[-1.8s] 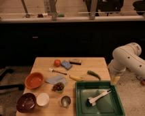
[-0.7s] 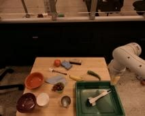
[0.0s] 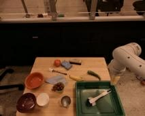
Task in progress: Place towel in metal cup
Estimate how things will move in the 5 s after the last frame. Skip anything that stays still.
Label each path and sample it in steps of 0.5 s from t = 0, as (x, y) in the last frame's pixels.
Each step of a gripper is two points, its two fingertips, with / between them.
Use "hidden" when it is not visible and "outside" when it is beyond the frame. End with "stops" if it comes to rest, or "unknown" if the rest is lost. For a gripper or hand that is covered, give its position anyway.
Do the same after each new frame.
robot's right gripper: (112, 84)/(108, 68) (112, 84)/(108, 68) (112, 84)/(108, 68) (106, 76)/(97, 63) (101, 75)/(93, 62) (97, 78)/(90, 64) (96, 78)/(90, 64) (93, 79)/(86, 66) (83, 82)/(73, 70) (77, 84)/(66, 73) (69, 84)/(58, 73)

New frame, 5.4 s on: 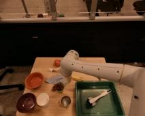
light blue towel: (57, 80) (57, 80) (57, 80) (57, 80) (57, 80) (58, 80) (60, 79) (61, 79) (61, 79) (63, 80) (66, 81)
robot's right gripper: (68, 83)/(57, 72) (68, 83)/(58, 73) (68, 85)/(58, 76) (68, 86)/(58, 77) (67, 86)/(59, 80) (65, 83)/(63, 81) (65, 80)/(64, 79) (66, 77)/(65, 76) (65, 76)/(65, 75) (65, 75)/(64, 74) (69, 76)/(68, 75)

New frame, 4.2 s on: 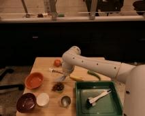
light blue towel: (61, 79) (64, 80) (67, 82) (70, 85) (74, 91) (74, 92) (71, 95) (67, 101) (65, 103) (62, 104) (62, 103)
robot's right gripper: (65, 76)/(64, 75) (66, 75)/(65, 74) (71, 77)/(70, 76) (75, 80)/(74, 80) (79, 86)/(78, 86) (79, 87)/(79, 86) (77, 89)/(76, 88) (73, 94)/(72, 93) (71, 98)/(70, 97) (68, 98)/(67, 97) (66, 97)/(65, 96)

